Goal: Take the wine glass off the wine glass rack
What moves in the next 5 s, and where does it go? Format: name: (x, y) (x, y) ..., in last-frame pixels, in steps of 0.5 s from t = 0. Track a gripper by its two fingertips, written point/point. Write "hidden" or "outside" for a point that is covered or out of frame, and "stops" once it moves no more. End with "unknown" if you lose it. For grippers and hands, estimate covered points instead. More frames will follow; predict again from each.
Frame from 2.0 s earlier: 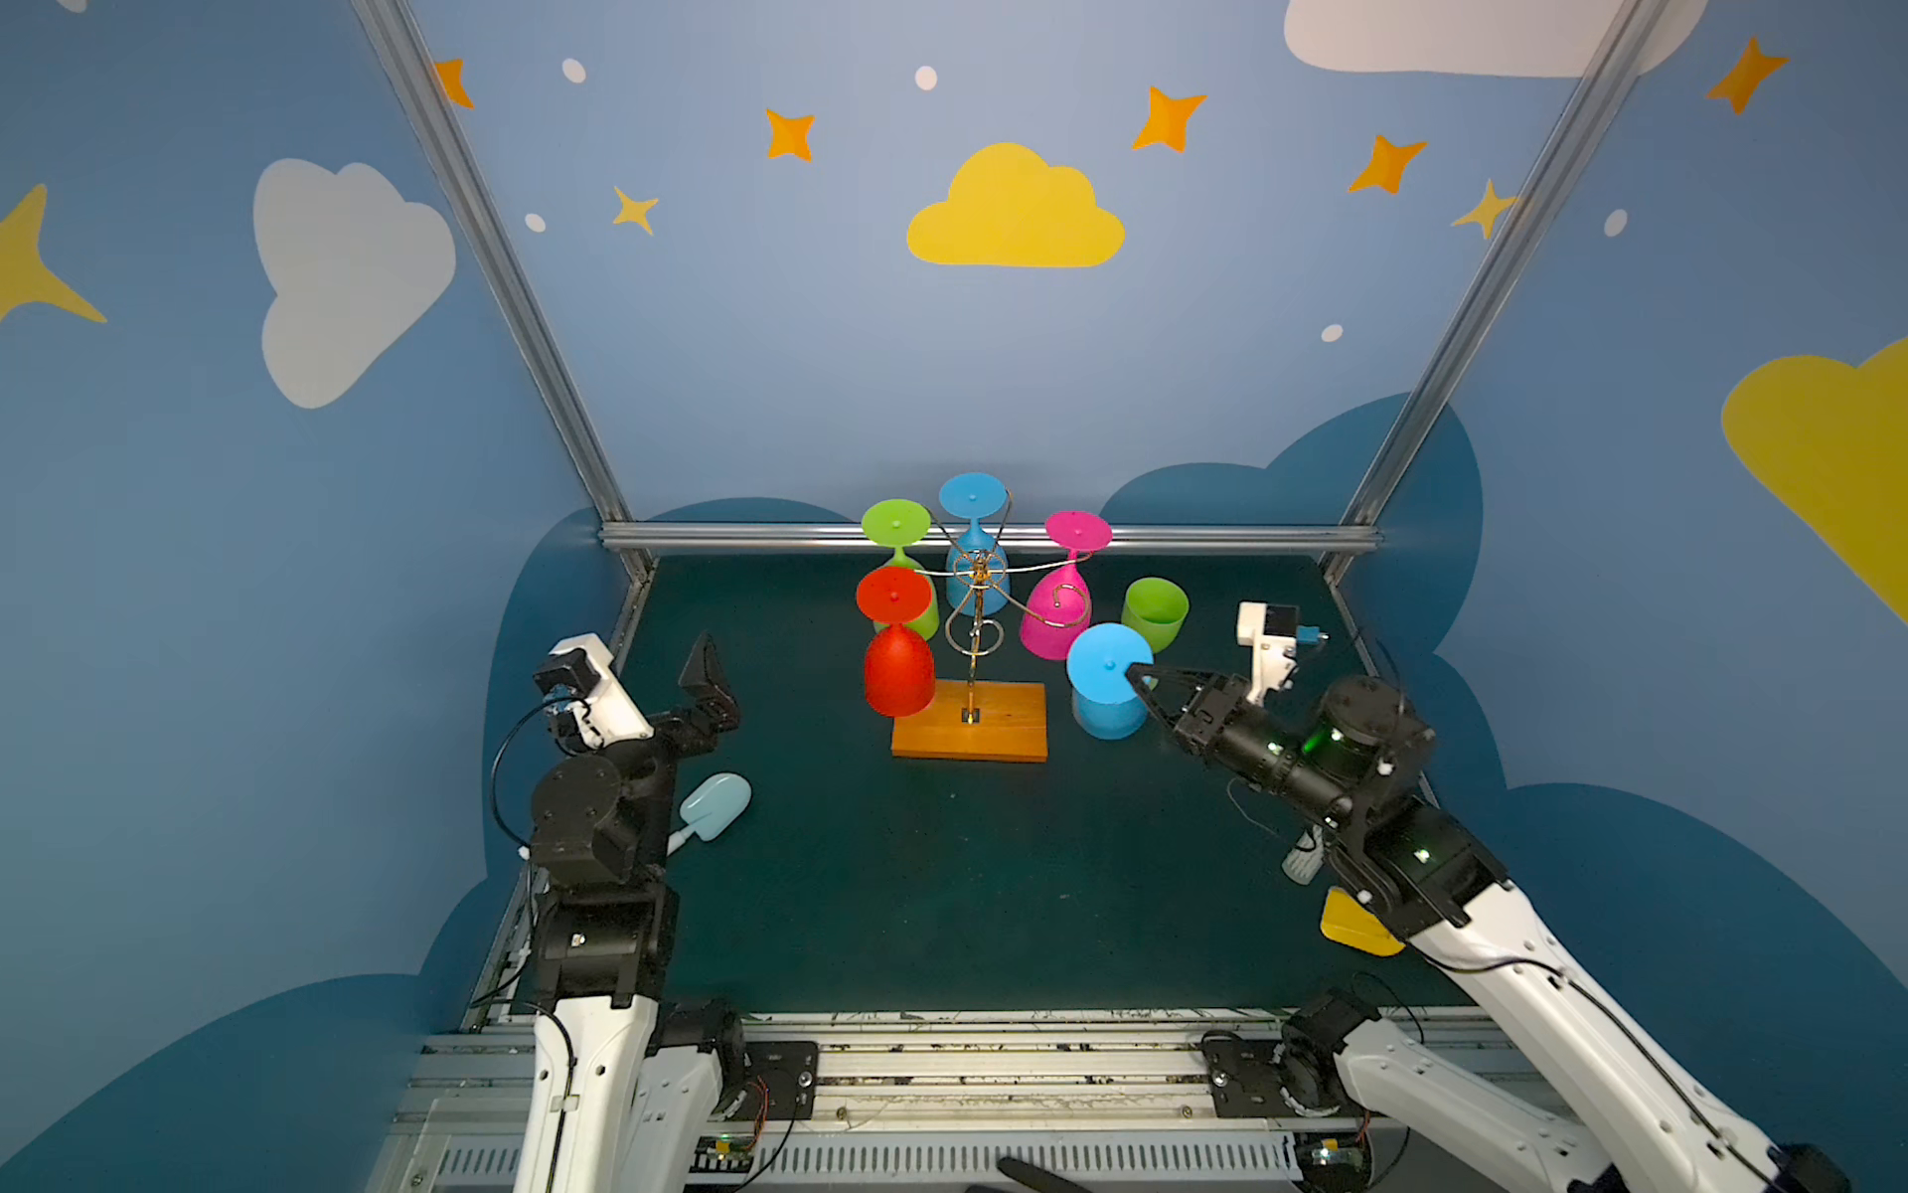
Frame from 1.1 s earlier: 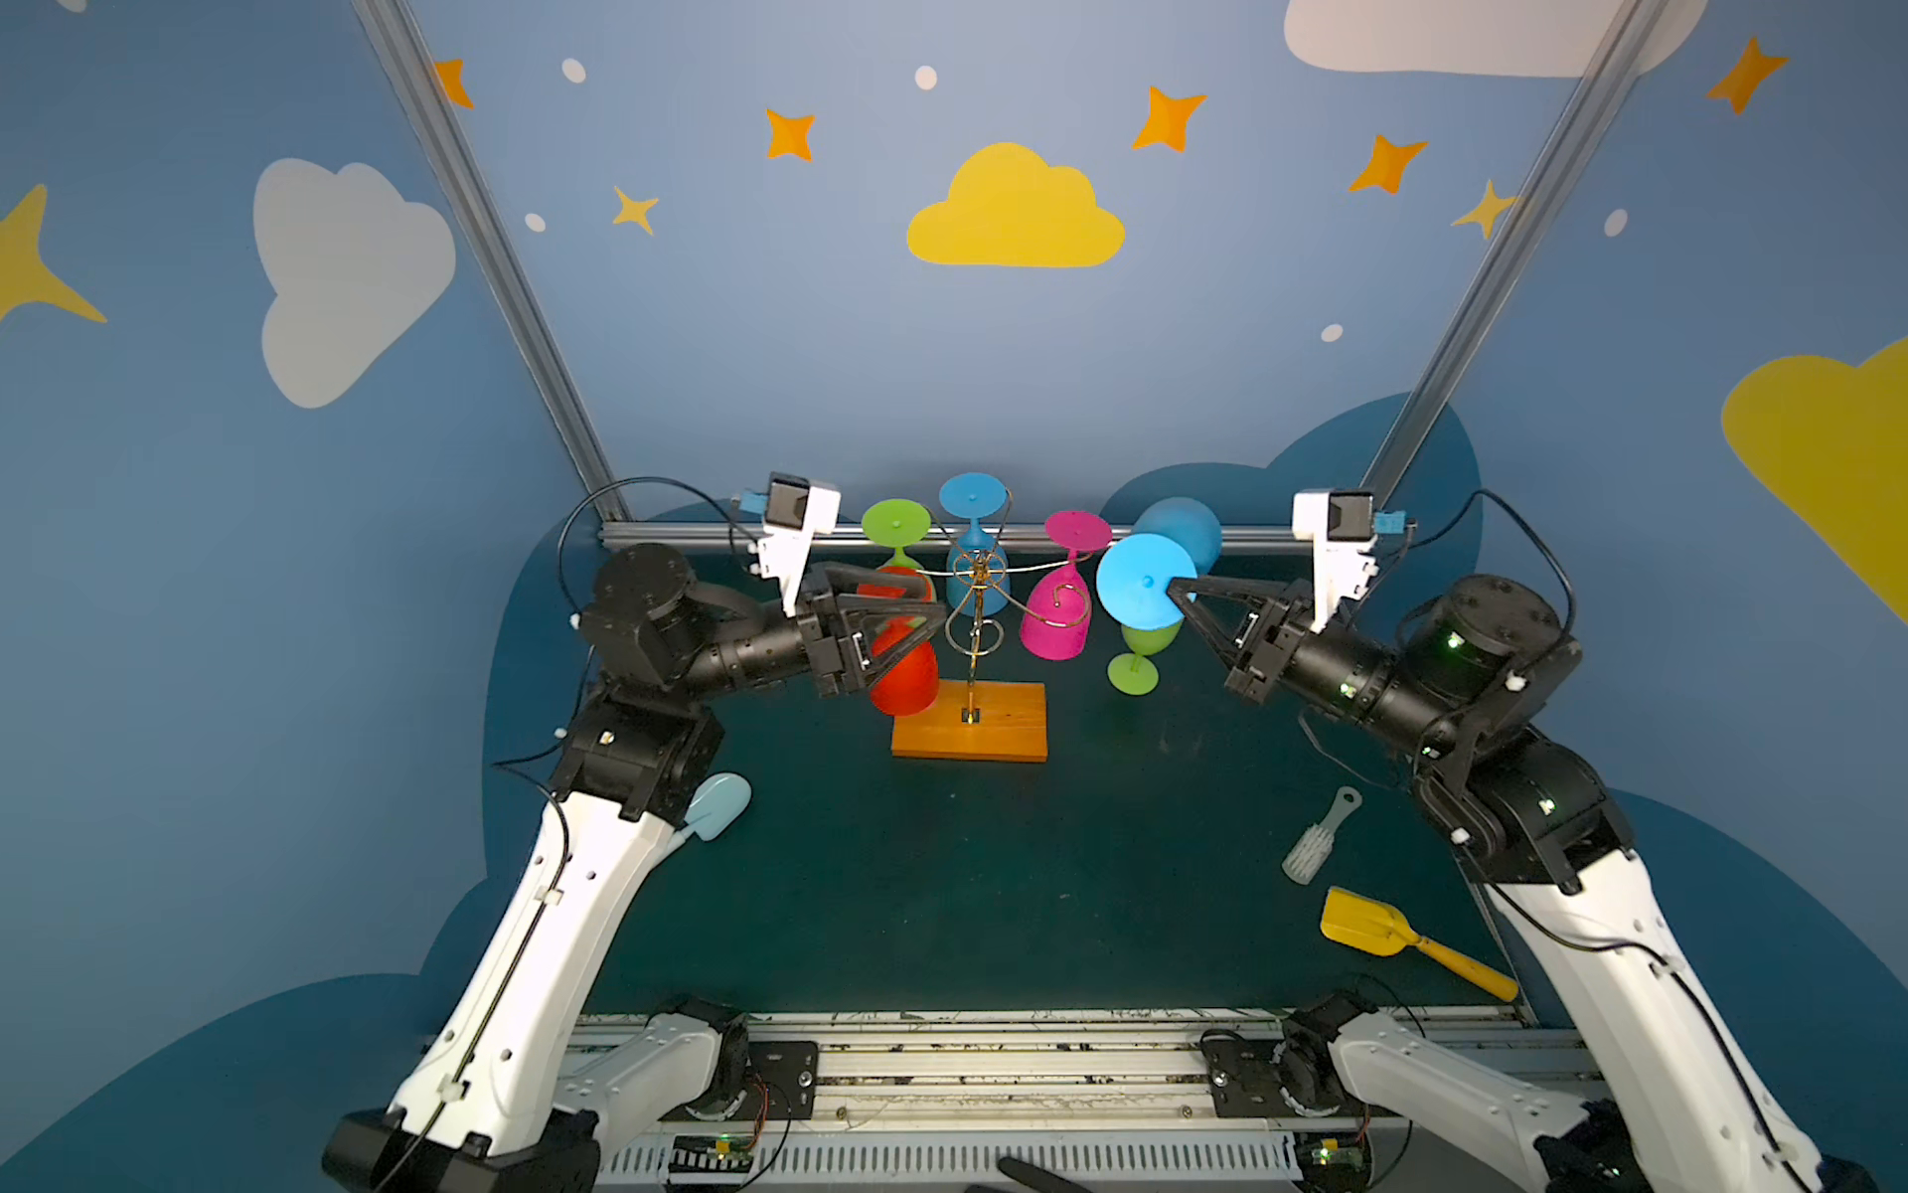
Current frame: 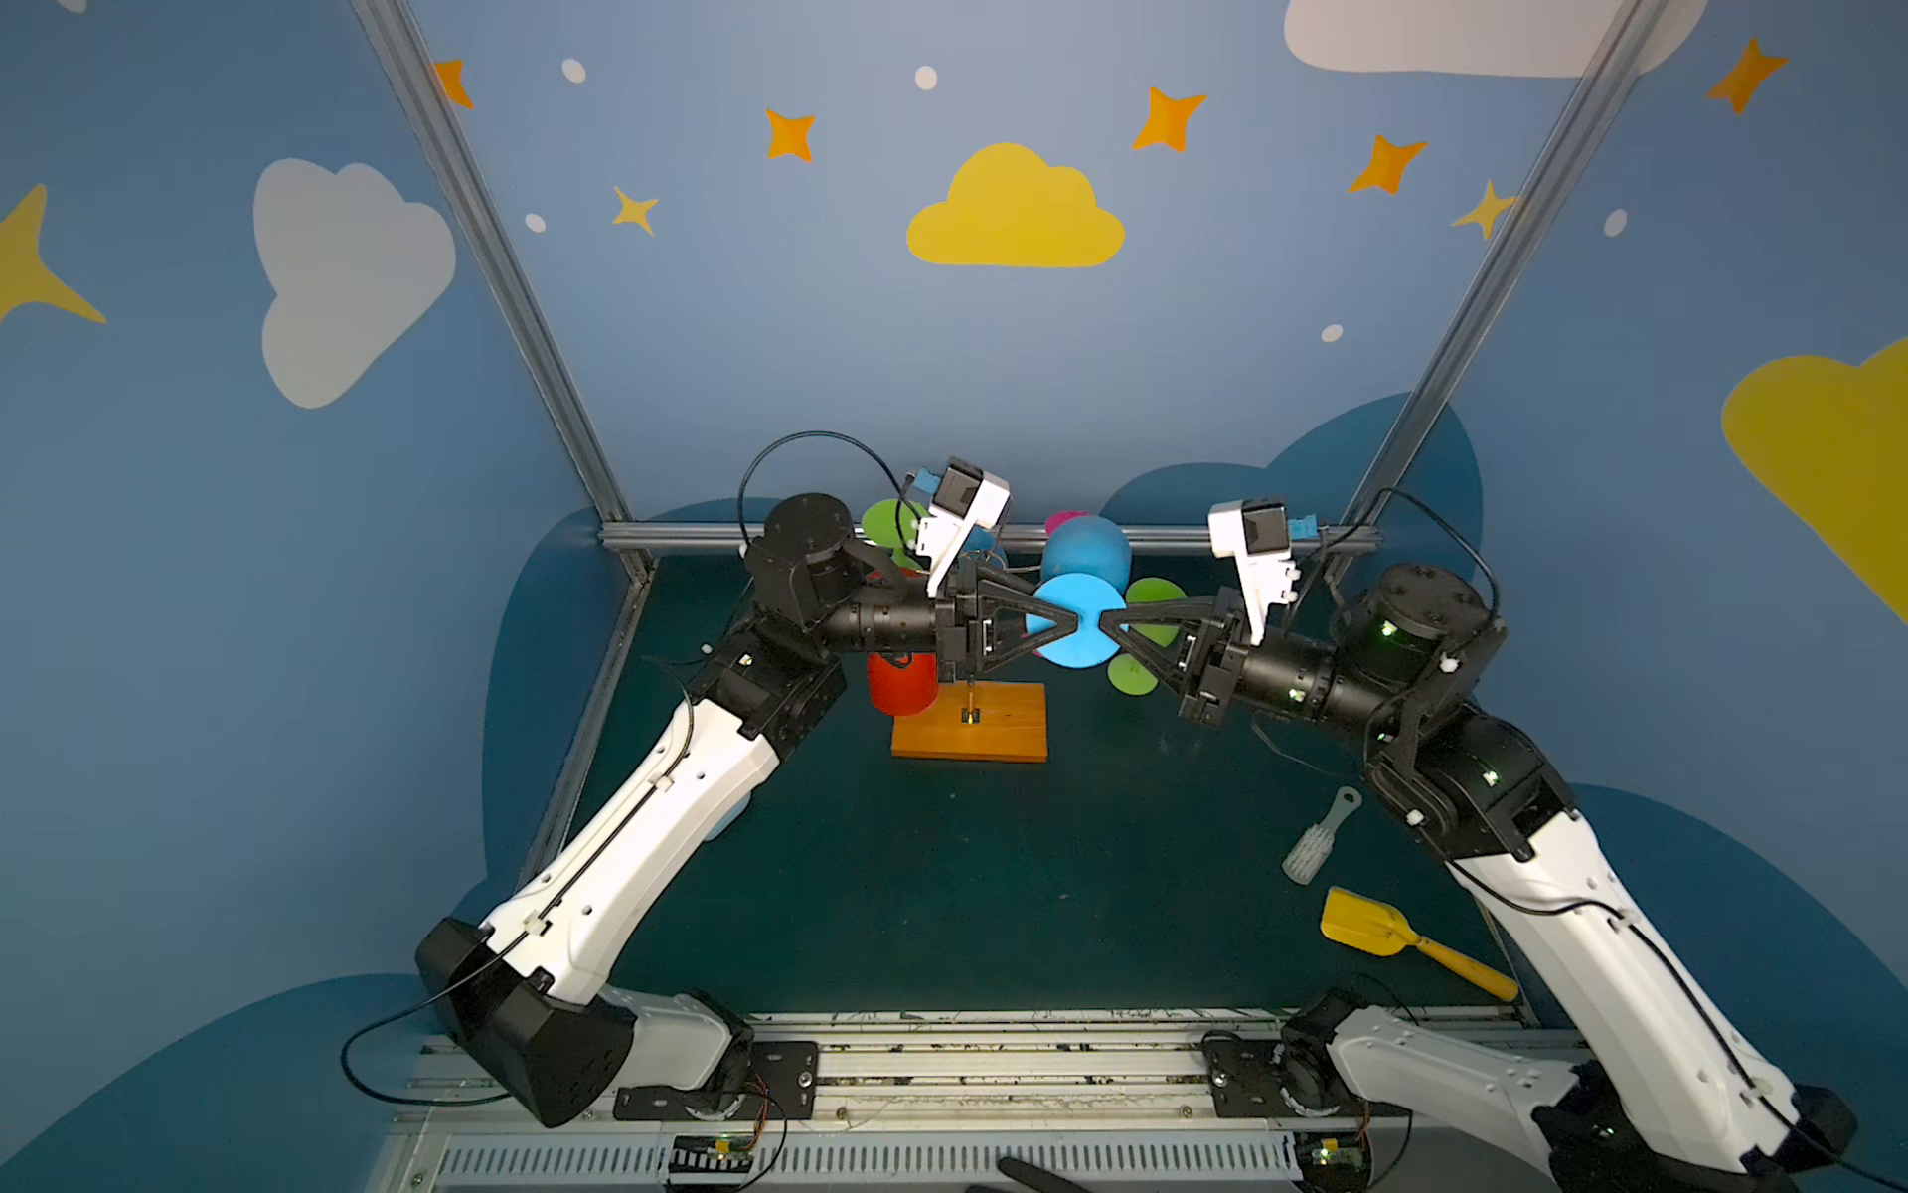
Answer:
blue plastic wine glass: (1082, 591) (1082, 591) (1060, 577) (1056, 576) (1049, 576) (1046, 567) (1103, 561) (1133, 630) (1113, 659) (1104, 664) (1092, 651)
left gripper: (1076, 614)/(1076, 623) (1073, 608)/(1073, 617) (1048, 578)/(1048, 587) (1044, 570)/(1044, 579) (1040, 570)/(1040, 579) (1035, 558)/(1035, 567) (1002, 549)/(1022, 582) (1007, 549)/(1047, 604) (1039, 563)/(1069, 618) (1055, 578)/(1069, 605) (1020, 558)/(1029, 570)
right gripper: (1100, 623)/(1103, 614) (1097, 632)/(1130, 594) (1128, 655)/(1194, 585) (1069, 639)/(1126, 554) (1049, 623)/(1082, 519) (1046, 623)/(1079, 528) (1064, 611)/(1130, 564) (1102, 666)/(1167, 638) (1088, 691)/(1153, 660) (1075, 693)/(1143, 658) (1091, 683)/(1153, 634)

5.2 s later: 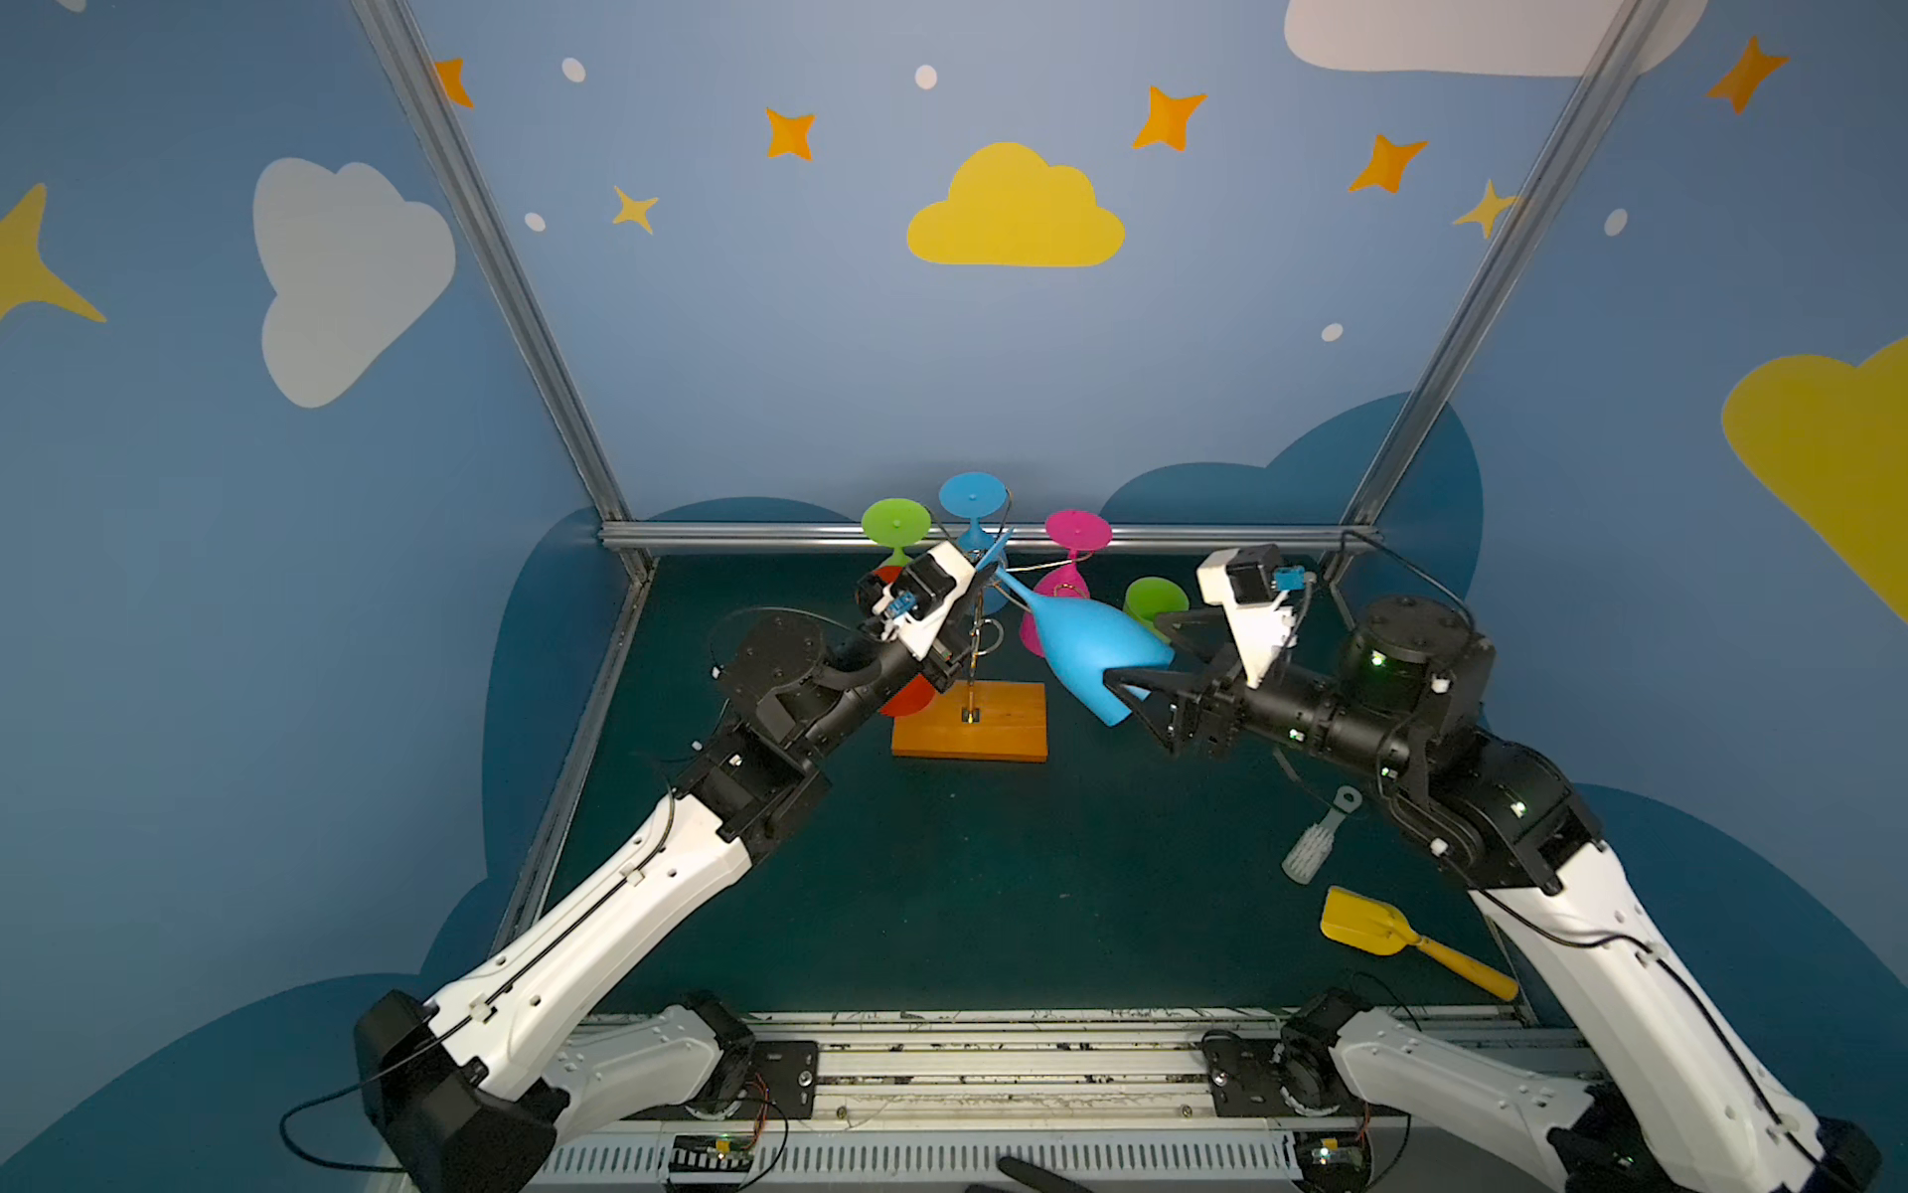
blue plastic wine glass: (1085, 641) (1058, 623) (1061, 620) (1111, 606) (1245, 618) (1228, 699) (1235, 695) (1239, 650) stops
left gripper: (996, 543)/(1005, 552) (949, 559)/(958, 565) (945, 562)/(965, 572) (911, 563)/(963, 585) (850, 597)/(861, 603) (763, 612)/(770, 618) (739, 621)/(745, 624) stops
right gripper: (1103, 677)/(1160, 620) (1147, 657)/(1189, 610) (1129, 639)/(1147, 607) (1176, 629)/(1191, 613) (1301, 644)/(1317, 631) (1261, 699)/(1270, 682) (1258, 679)/(1267, 662) (1260, 628)/(1269, 611) (1246, 614)/(1255, 602) (1246, 613)/(1258, 596) (1285, 593)/(1300, 558)

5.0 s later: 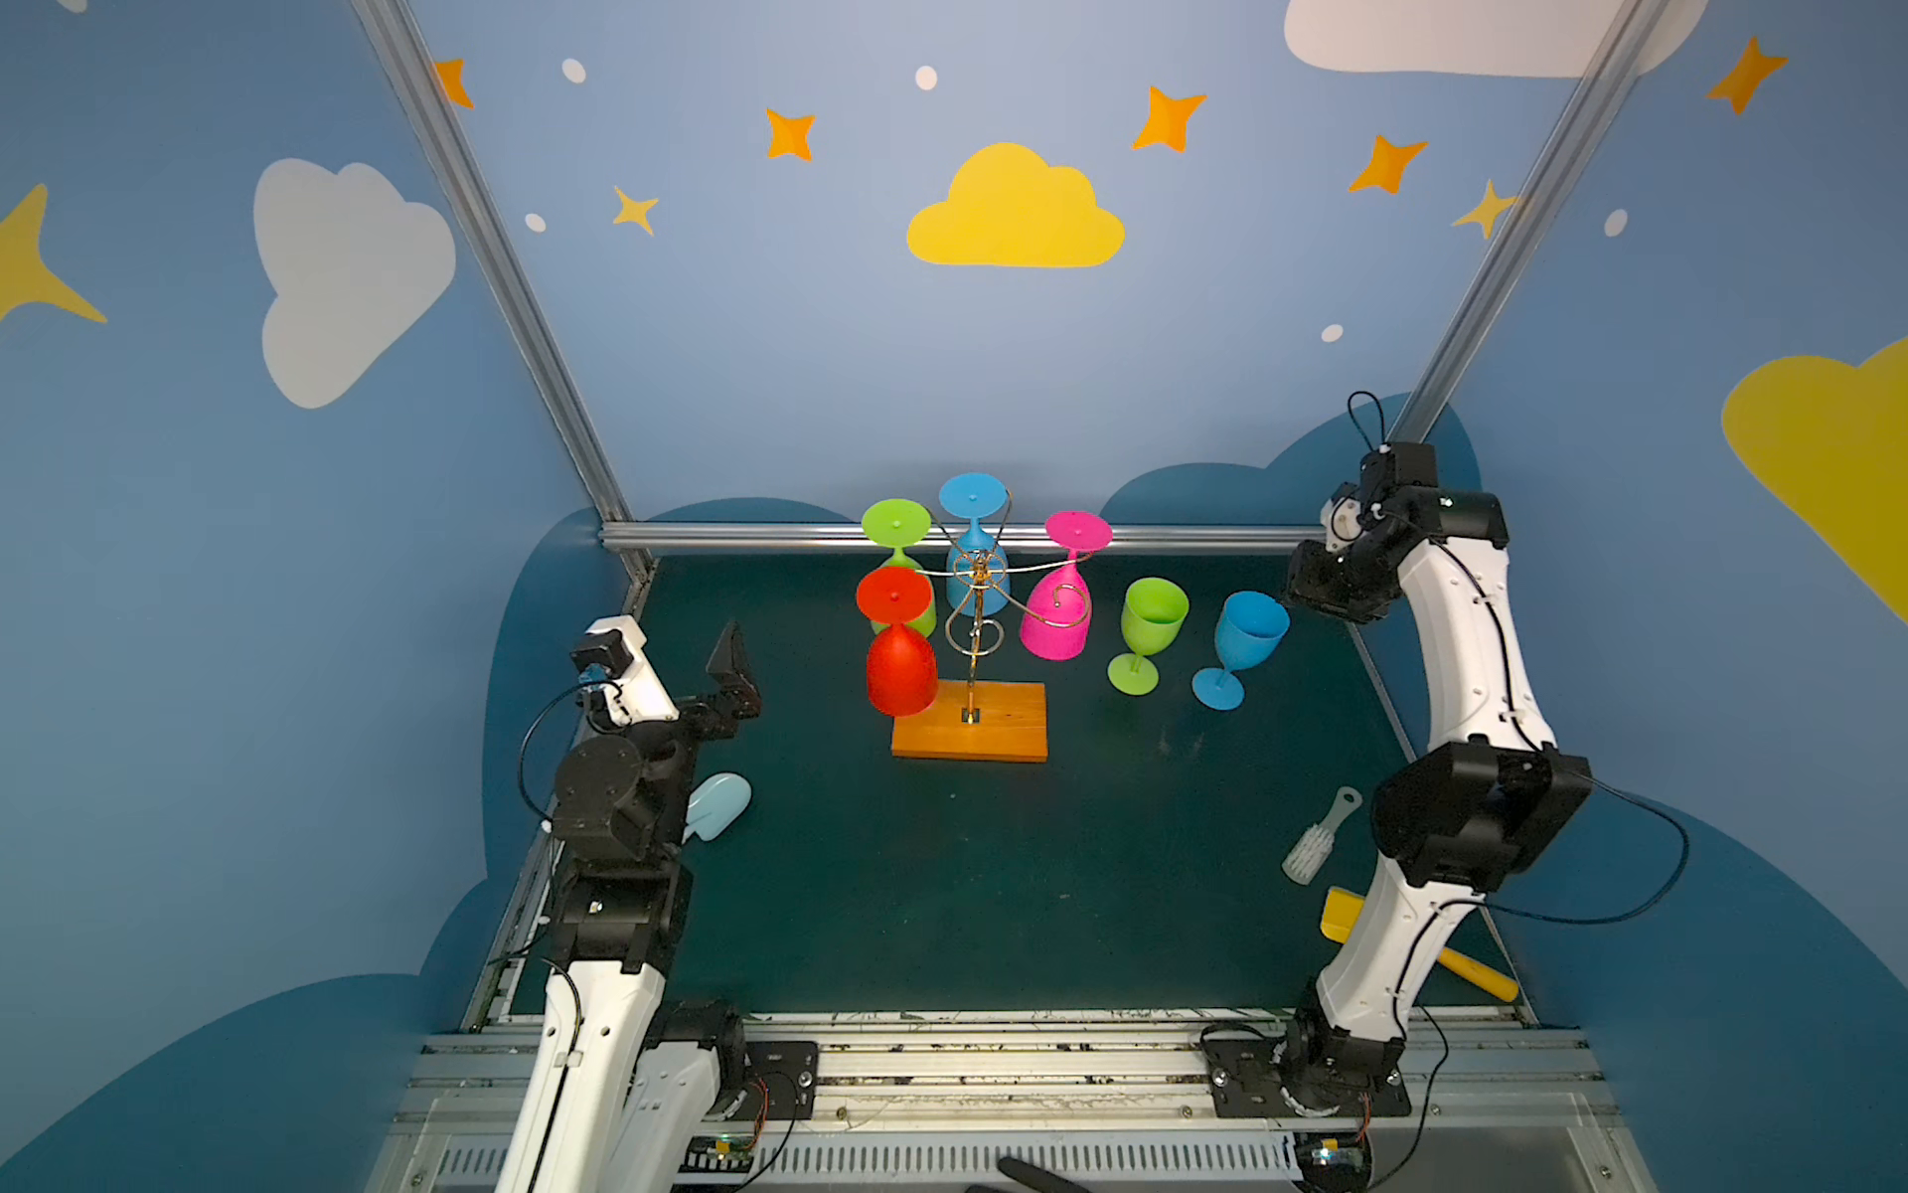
left gripper: (730, 620)/(736, 626) (739, 629)/(748, 632) (774, 617)/(783, 622) (818, 607)/(827, 616) (857, 597)/(866, 608) (879, 585)/(886, 594) stops
right gripper: (1288, 591)/(1303, 555) (1240, 620)/(1267, 608) (1222, 637)/(1239, 622) (1204, 663)/(1207, 633) (1189, 682)/(1179, 641) (1189, 680)/(1172, 641) (1191, 680)/(1175, 641) stops

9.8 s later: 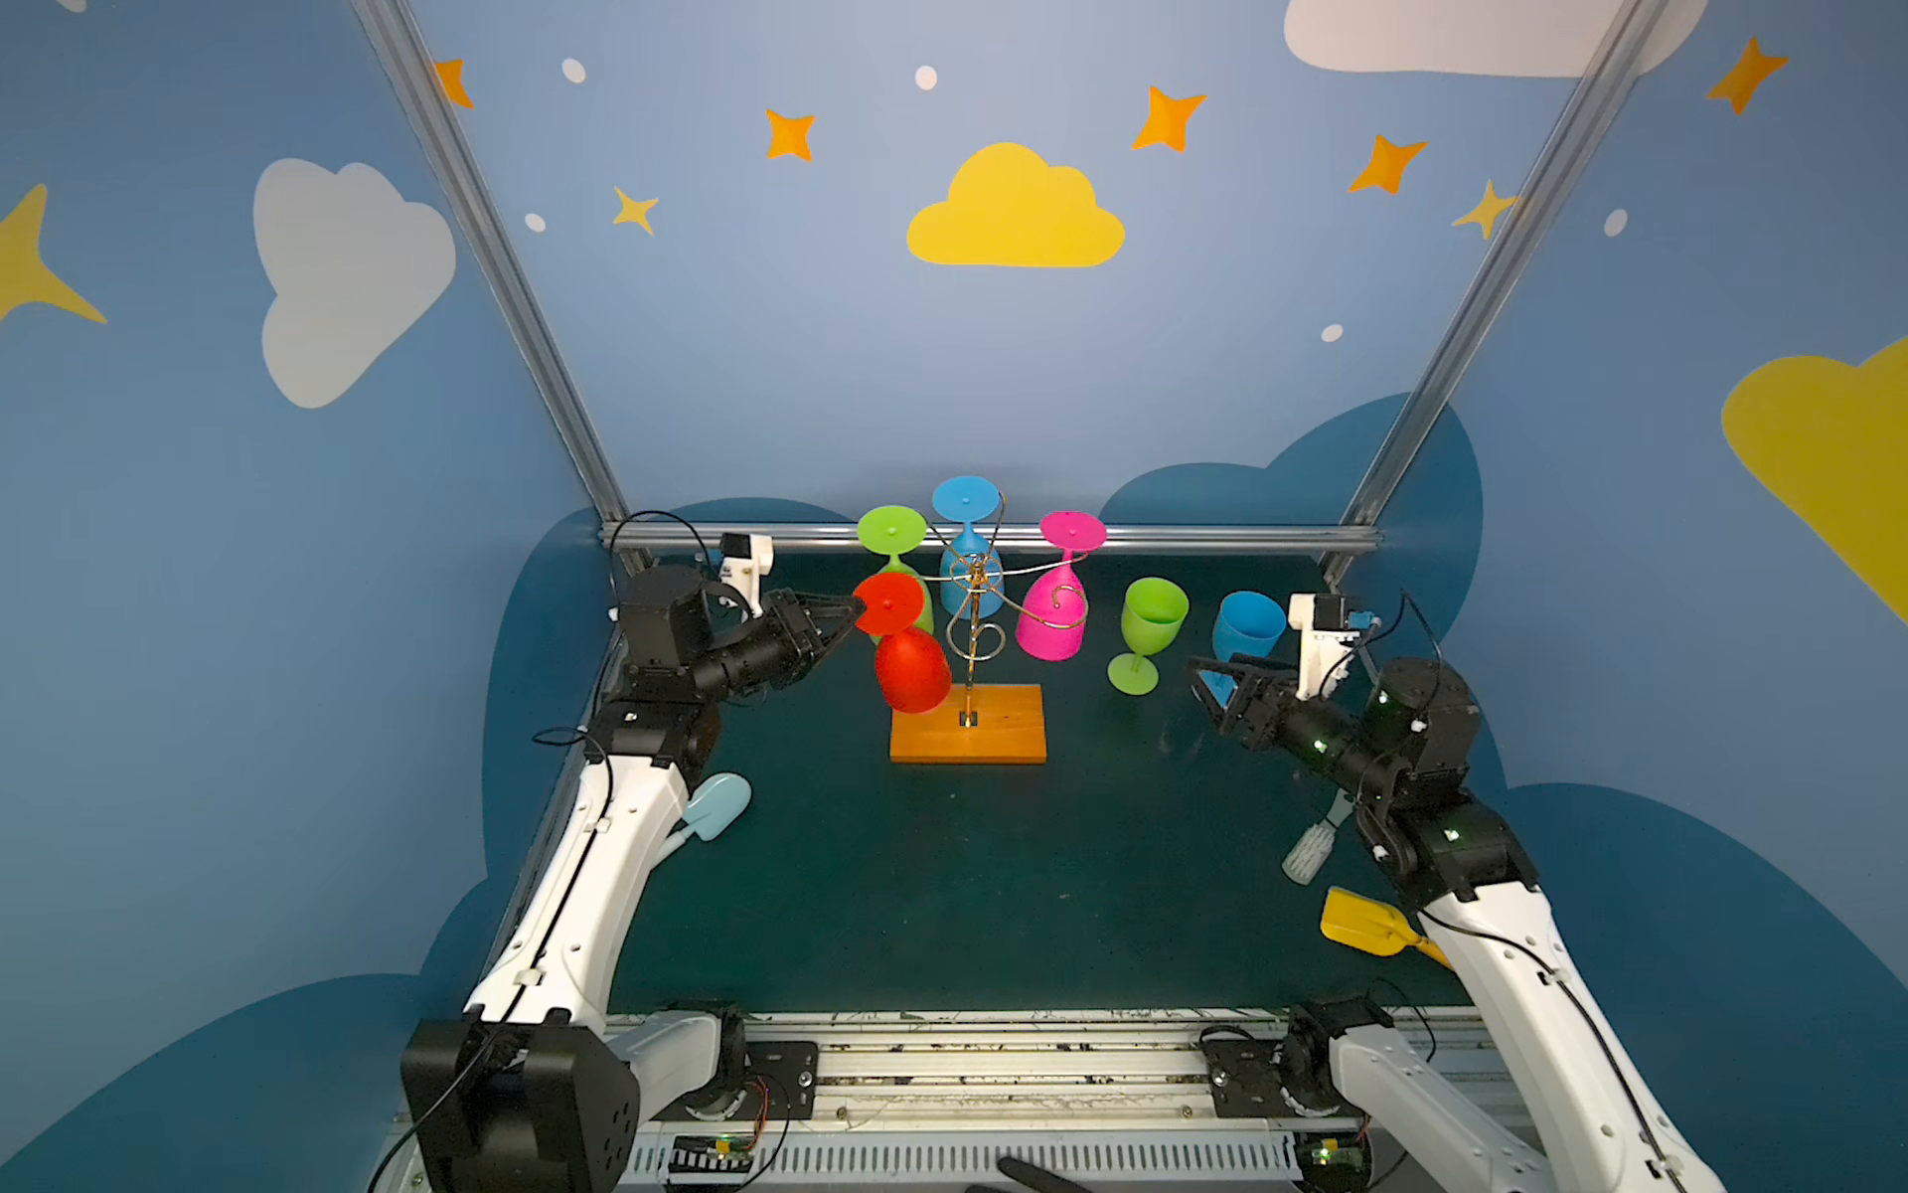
red plastic wine glass: (903, 644) (885, 636) (877, 635) (877, 626) (886, 623) (896, 623) (880, 610) (873, 605) (889, 610) (907, 613) (909, 627)
left gripper: (862, 599)/(868, 605) (856, 597)/(862, 603) (850, 594)/(856, 600) (847, 585)/(853, 591) (854, 584)/(860, 590) (866, 578)/(872, 584) (846, 568)/(852, 574) (838, 564)/(844, 570) (860, 566)/(866, 572) (879, 572)/(885, 578) (877, 587)/(883, 593)

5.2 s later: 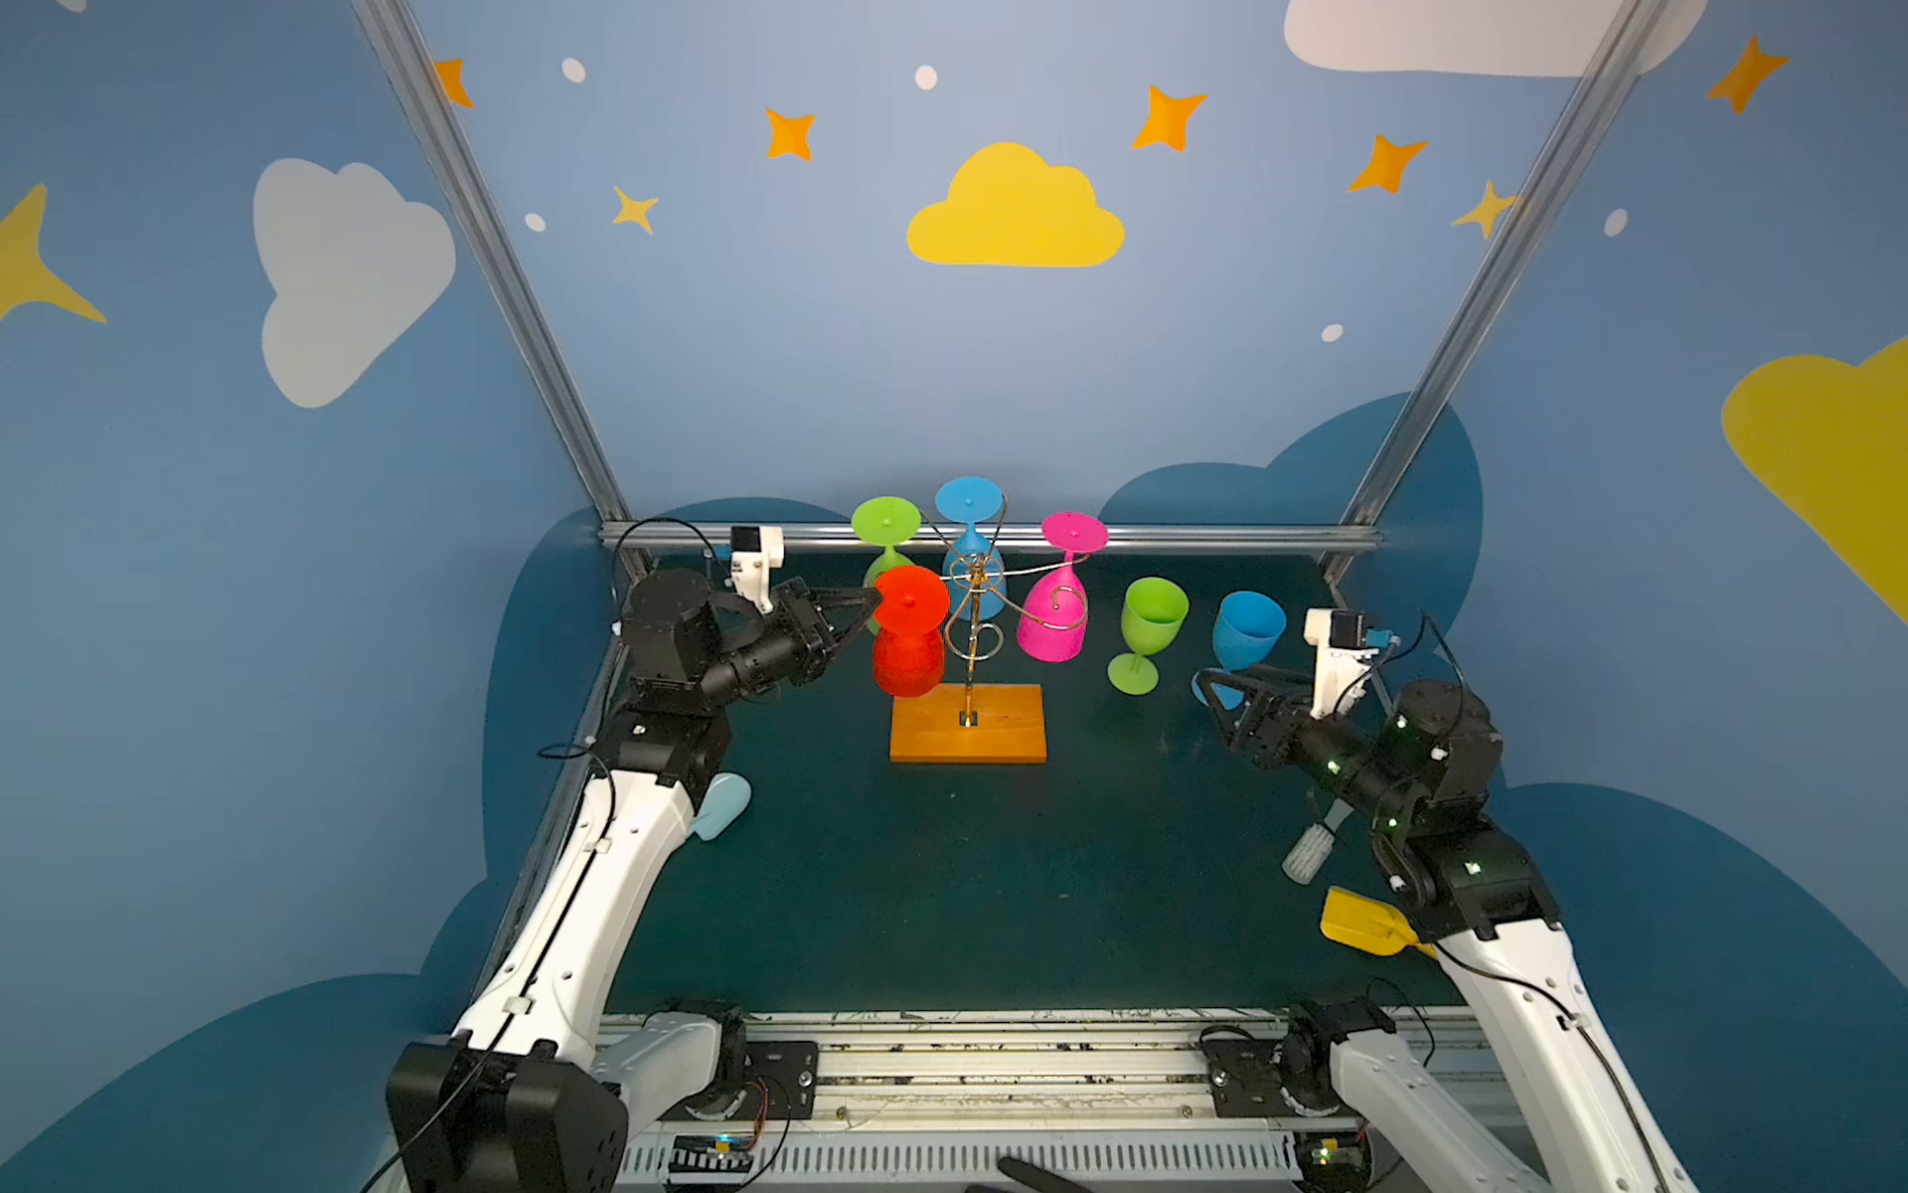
red plastic wine glass: (909, 632) (859, 650) (787, 609) (795, 551) (866, 546) (941, 559) (971, 570) (967, 571) (981, 569) (1029, 585) (1109, 611)
left gripper: (877, 594)/(882, 599) (823, 614)/(829, 620) (744, 580)/(750, 586) (743, 527)/(749, 533) (807, 517)/(811, 524) (882, 522)/(885, 531) (916, 528)/(919, 537) (920, 523)/(923, 532) (924, 516)/(927, 529) (939, 518)/(950, 543) (972, 537)/(999, 570)
right gripper: (1192, 683)/(1204, 668) (1192, 683)/(1204, 668) (1199, 663)/(1252, 651) (1174, 645)/(1221, 618) (1103, 651)/(1140, 596) (1032, 643)/(1064, 572) (967, 620)/(1006, 549) (946, 617)/(997, 556) (953, 622)/(1013, 564) (998, 639)/(1064, 590) (1073, 659)/(1142, 620)

